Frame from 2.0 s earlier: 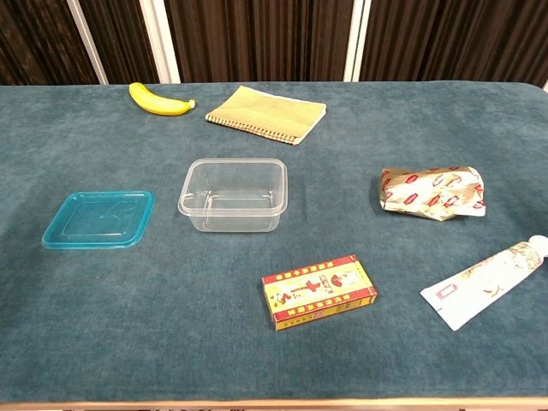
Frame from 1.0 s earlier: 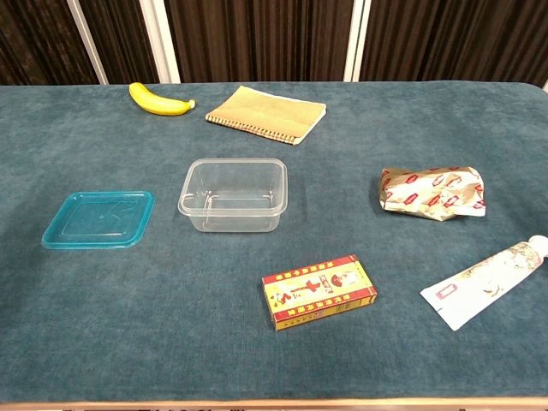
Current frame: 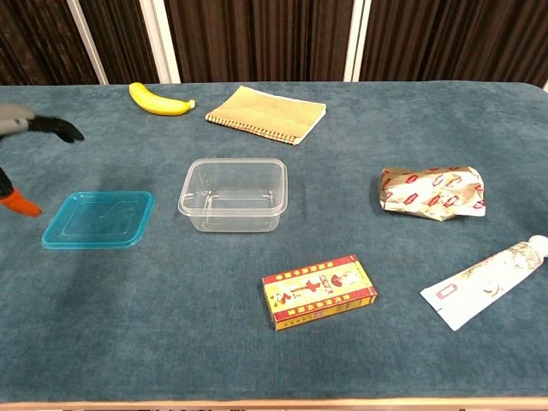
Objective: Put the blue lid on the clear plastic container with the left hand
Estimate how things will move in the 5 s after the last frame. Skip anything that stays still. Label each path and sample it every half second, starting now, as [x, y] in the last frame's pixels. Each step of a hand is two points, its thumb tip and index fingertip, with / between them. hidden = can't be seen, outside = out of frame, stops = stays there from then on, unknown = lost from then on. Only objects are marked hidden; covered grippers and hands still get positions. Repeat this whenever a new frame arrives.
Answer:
blue plastic lid: [99, 219] [99, 219] [99, 219] [99, 219] [99, 219] [99, 219] [99, 220] [99, 220] [101, 213] [107, 179] [154, 132]
five-fingered robot hand: [39, 213]/[72, 141] [67, 246]/[100, 177] [69, 249]/[103, 181] [74, 251]/[109, 183] [80, 249]/[113, 186] [78, 252]/[114, 188] [79, 254]/[116, 191] [81, 255]/[117, 192] [83, 247]/[118, 185] [91, 215]/[121, 151] [136, 170]/[163, 103]

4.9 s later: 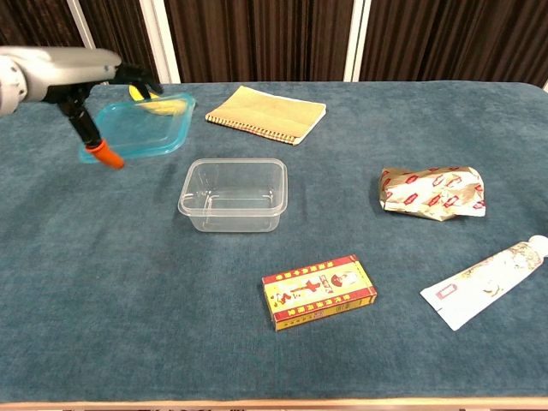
blue plastic lid: [140, 128] [209, 150] [242, 166] [235, 170] [233, 176] [230, 178] [233, 184] stops
five-fingered robot hand: [122, 166]/[149, 98] [193, 188]/[217, 120] [229, 203]/[247, 137] [226, 206]/[238, 140] [223, 214]/[236, 148] [222, 216]/[235, 150] [224, 221]/[238, 154] [223, 222]/[235, 155] [223, 223]/[235, 157] [223, 223]/[234, 157] [221, 224]/[238, 148]

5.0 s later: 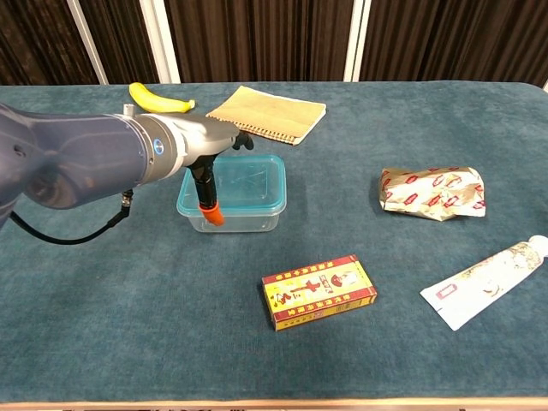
five-fingered robot hand: [221, 224]/[237, 149] [220, 214]/[245, 131] [237, 143]/[243, 111] [239, 117]/[244, 123] [240, 119]/[244, 125] [257, 132]/[260, 138] [271, 143]/[273, 149] [275, 154]/[277, 160] [272, 159]/[275, 165] [271, 162]/[274, 167] [272, 166]/[274, 171]

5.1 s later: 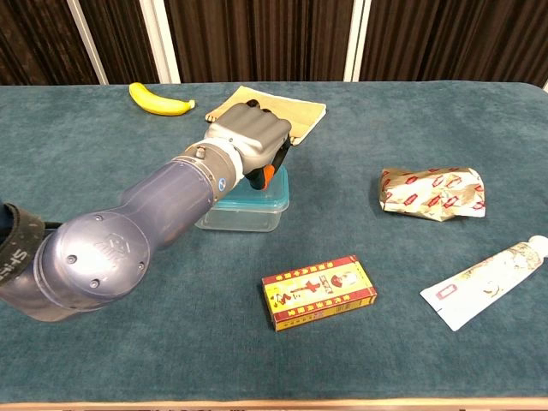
blue plastic lid: [235, 182] [233, 185] [232, 185] [232, 185] [232, 185] [232, 185] [232, 185] [232, 187] [234, 191] [236, 194] [233, 188]
five-fingered robot hand: [272, 167]/[274, 172] [272, 144]/[282, 130] [263, 153]/[275, 136] [271, 163]/[276, 161] [277, 187]/[280, 189] [277, 195]/[279, 197] [269, 195]/[271, 197] [266, 199]/[269, 201] [266, 204]/[269, 206] [267, 210]/[269, 211] [259, 205]/[261, 206]

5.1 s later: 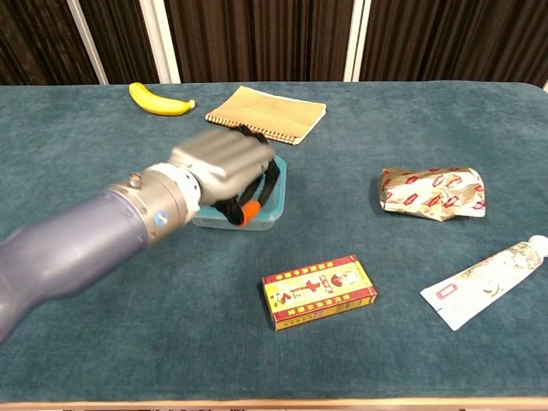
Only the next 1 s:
five-fingered robot hand: [258, 204]/[259, 205] [156, 128]/[165, 59] outside

